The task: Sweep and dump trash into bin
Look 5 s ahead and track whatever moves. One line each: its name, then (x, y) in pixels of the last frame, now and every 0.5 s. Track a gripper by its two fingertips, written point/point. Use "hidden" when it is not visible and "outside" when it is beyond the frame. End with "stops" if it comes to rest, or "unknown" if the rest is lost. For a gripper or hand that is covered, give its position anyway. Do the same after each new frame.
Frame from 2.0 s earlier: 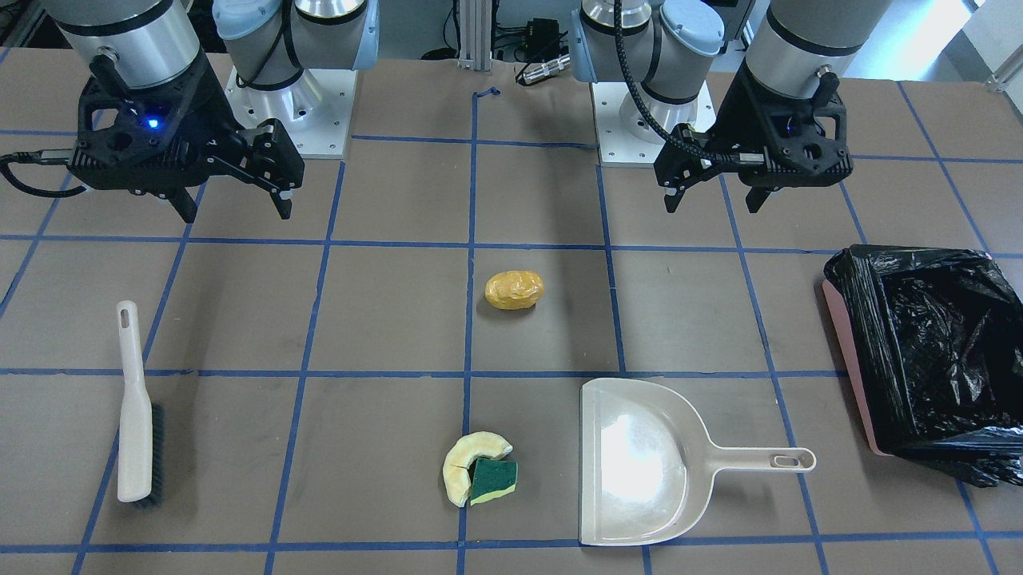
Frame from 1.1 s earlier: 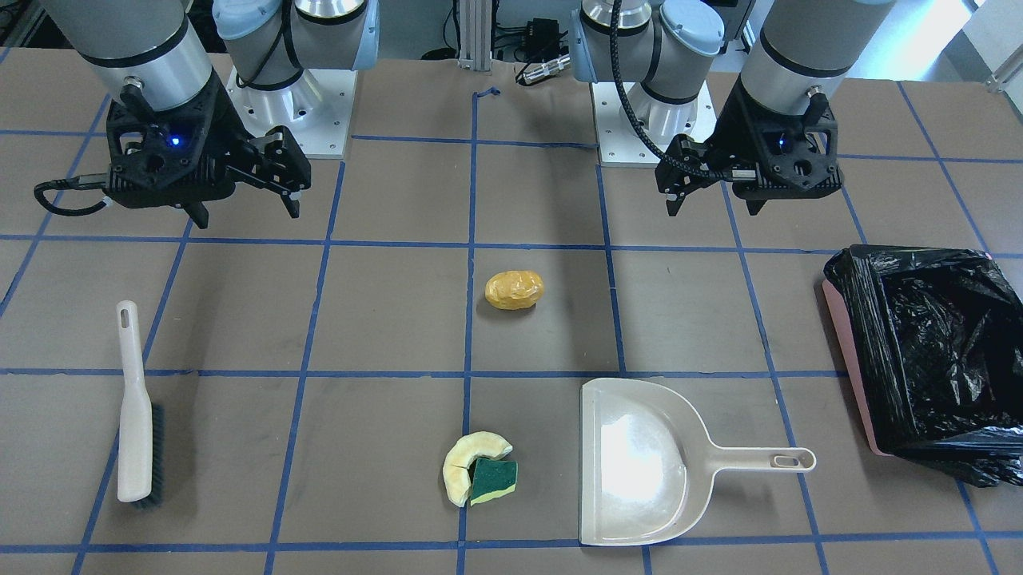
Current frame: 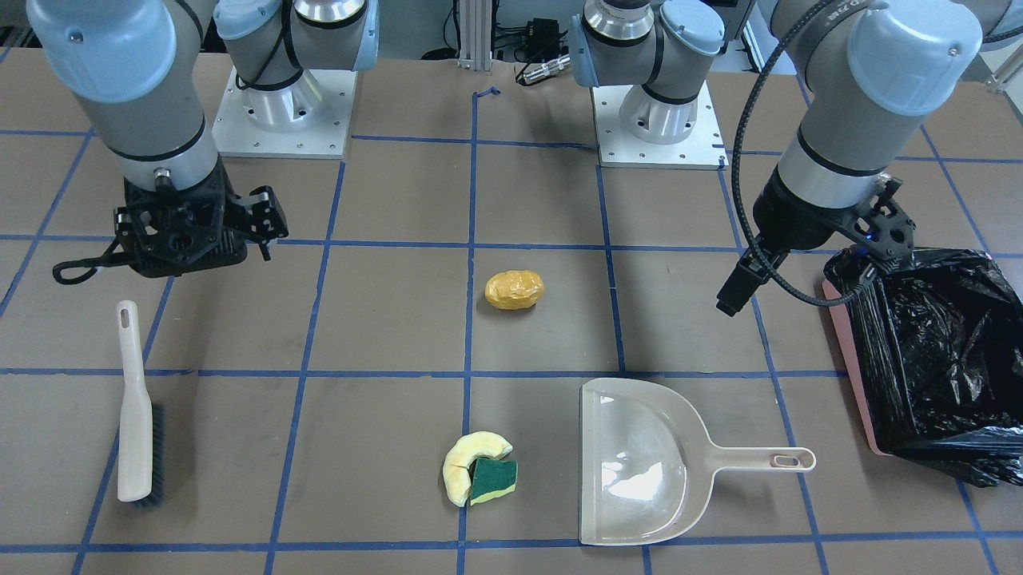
white hand brush: (136, 412) (136, 412) (136, 412) (136, 412) (136, 412) (136, 412) (136, 412) (136, 412) (143, 410) (133, 411) (175, 419)
beige dustpan: (659, 462) (659, 462) (659, 462) (659, 462) (659, 462) (658, 465) (656, 470) (654, 476) (635, 462) (622, 452) (620, 450)
robot's left gripper: (764, 268)/(728, 314) (779, 330)/(771, 390) (774, 397)/(786, 462) (762, 428)/(778, 493) (758, 439)/(775, 503) (754, 441)/(770, 499) (755, 458)/(762, 482) (759, 458)/(766, 482) (728, 447)/(731, 471) (716, 440)/(718, 463) (714, 442)/(716, 465)
robot's right gripper: (262, 259)/(179, 273) (189, 337)/(97, 349) (134, 320)/(53, 339) (144, 326)/(74, 348) (160, 334)/(100, 358) (153, 337)/(102, 354) (152, 336)/(111, 350) (147, 340)/(116, 349) (143, 341)/(119, 348) (137, 340)/(117, 347) (134, 338)/(113, 341)

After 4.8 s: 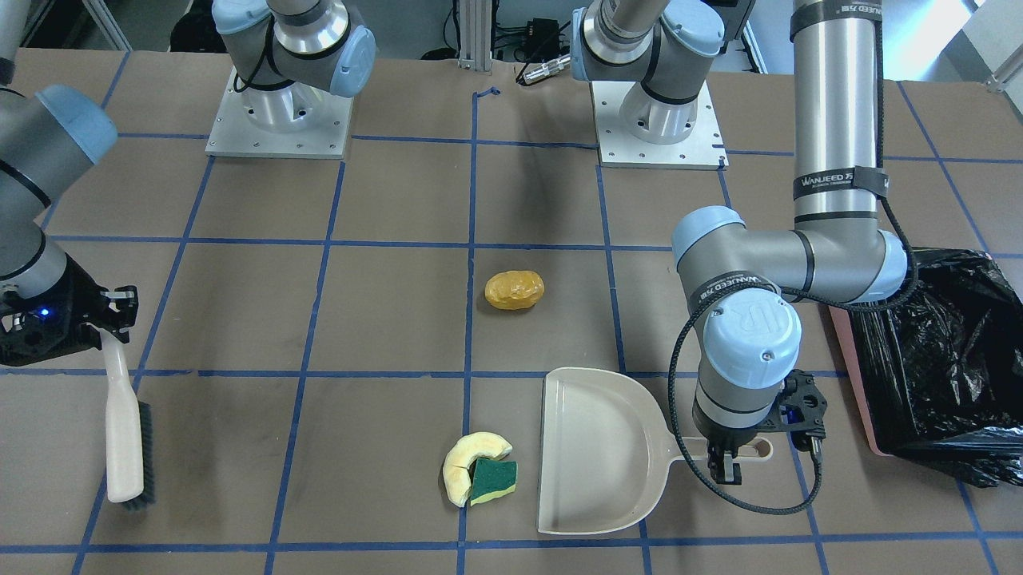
white hand brush: (121, 412) (229, 427) (336, 442) (437, 453) (513, 450) (552, 431) (483, 367) (414, 302) (394, 265) (438, 268) (492, 282)
beige dustpan: (620, 450) (620, 450) (620, 450) (620, 450) (620, 450) (622, 443) (631, 413) (639, 382) (638, 345) (625, 315) (616, 315)
orange-yellow potato: (513, 289) (513, 289) (513, 289) (513, 289) (513, 289) (513, 289) (513, 289) (513, 289) (513, 289) (523, 297) (551, 321)
curved pale yellow food scrap: (472, 462) (472, 462) (472, 462) (485, 458) (551, 442) (603, 422) (611, 393) (619, 364) (616, 328) (602, 298) (592, 297)
green and yellow sponge: (494, 479) (494, 479) (494, 479) (507, 473) (572, 441) (622, 410) (631, 381) (639, 353) (636, 317) (621, 287) (610, 287)
robot's left gripper: (714, 442)/(717, 464) (714, 442)/(716, 465) (715, 442)/(717, 465) (716, 442)/(718, 465) (717, 443)/(719, 465) (715, 442)/(718, 465) (721, 436)/(723, 459) (736, 392)/(738, 414) (724, 330)/(726, 350) (705, 291)/(710, 308) (688, 285)/(693, 302)
robot's right gripper: (126, 339)/(106, 344) (180, 340)/(159, 342) (332, 356)/(313, 357) (450, 372)/(433, 372) (546, 368)/(530, 371) (542, 365)/(525, 368) (465, 340)/(445, 341) (418, 219)/(399, 215) (427, 192)/(412, 186) (476, 212)/(462, 206) (509, 217)/(495, 214)

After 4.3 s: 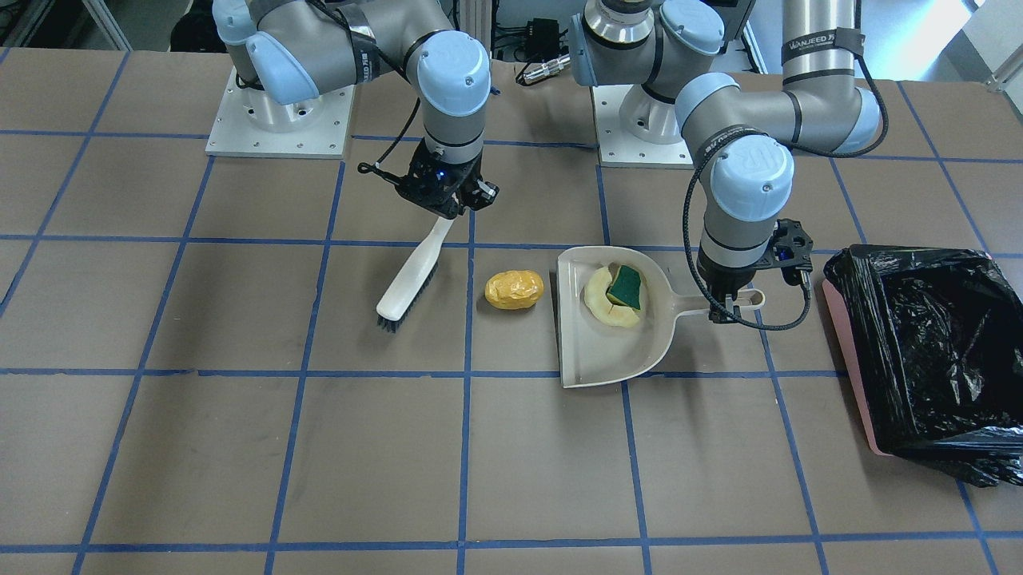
white hand brush: (420, 264) (474, 277) (528, 291) (538, 293) (525, 294) (400, 320) (271, 347) (118, 387) (97, 418) (103, 424) (108, 428)
beige dustpan: (628, 315) (619, 315) (610, 315) (608, 315) (609, 317) (603, 322) (605, 331) (665, 359) (825, 305) (925, 273) (985, 297)
orange-yellow potato: (513, 289) (542, 313) (570, 336) (577, 345) (577, 349) (576, 357) (585, 369) (665, 402) (850, 343) (945, 309) hidden
curved pale yellow food scrap: (606, 299) (596, 297) (586, 296) (585, 298) (586, 301) (585, 305) (590, 311) (644, 332) (803, 288) (903, 262) (976, 285)
green and yellow sponge: (625, 287) (614, 287) (602, 286) (602, 288) (604, 291) (602, 294) (608, 300) (663, 319) (824, 273) (925, 252) hidden
robot's left gripper: (712, 300)/(715, 318) (693, 285)/(699, 302) (684, 286)/(689, 303) (683, 288)/(689, 305) (685, 292)/(690, 309) (688, 294)/(694, 312) (690, 303)/(697, 322) (759, 321)/(771, 342) (916, 290)/(931, 311) outside outside
robot's right gripper: (461, 208)/(447, 202) (497, 215)/(483, 210) (544, 227)/(529, 225) (567, 232)/(552, 231) (541, 222)/(525, 222) (456, 223)/(439, 223) (293, 261)/(272, 259) (148, 306)/(126, 305) (118, 342)/(98, 342) (130, 352)/(110, 351) (131, 355)/(112, 355)

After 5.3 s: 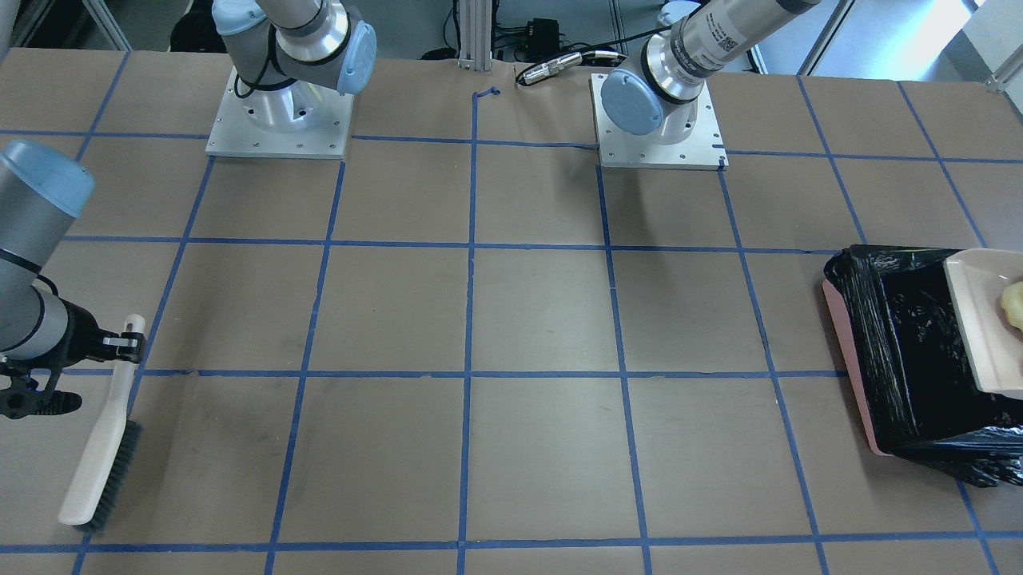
beige dustpan: (1017, 321) (1017, 344) (1017, 368) (1017, 391) (1000, 395) (981, 397) (950, 400) (831, 406) (711, 411) (691, 436) (689, 445)
curved pale yellow food scrap: (1018, 307) hidden hidden hidden hidden hidden (927, 329) hidden hidden hidden hidden
robot's left gripper: outside outside outside outside outside outside outside (944, 410)/(952, 435) (815, 413)/(820, 438) (786, 437)/(789, 461) (789, 444)/(792, 468)
robot's right gripper: (135, 357)/(107, 356) (140, 356)/(87, 354) (100, 316)/(18, 312) (83, 195)/outside (184, 160)/(94, 151) (218, 201)/(129, 192) (217, 215)/(129, 205) (218, 217)/(131, 207) (222, 218)/(136, 207) stops

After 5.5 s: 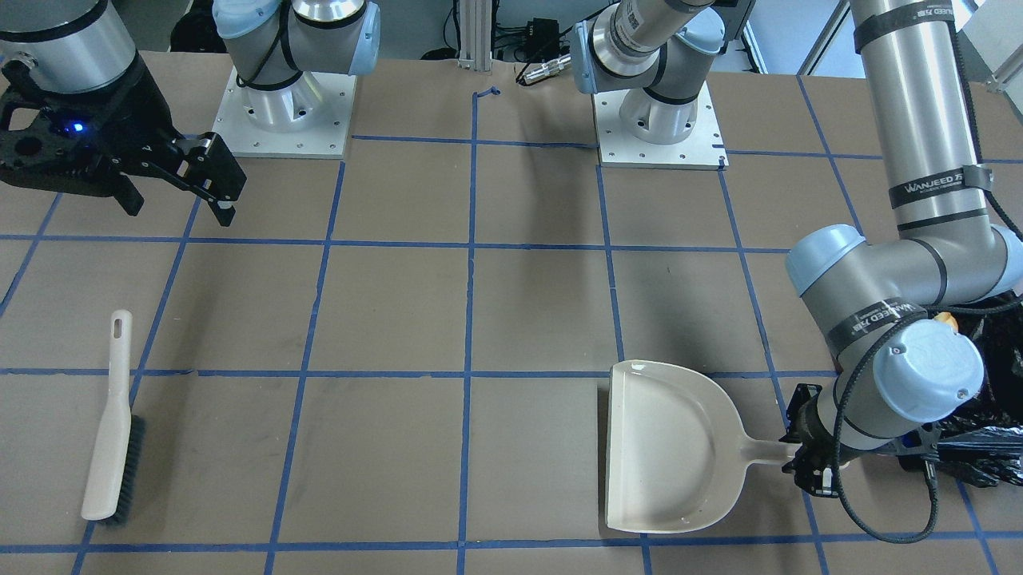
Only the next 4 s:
beige dustpan: (689, 447) (687, 454) (685, 461) stops
robot's left gripper: (787, 446)/(790, 469) (785, 459)/(788, 482) (781, 462)/(785, 486) (772, 460)/(775, 486) (782, 438)/(784, 465) (837, 385)/(820, 416) (867, 285)/(799, 316) (803, 232)/(730, 249) (746, 231)/(671, 233)

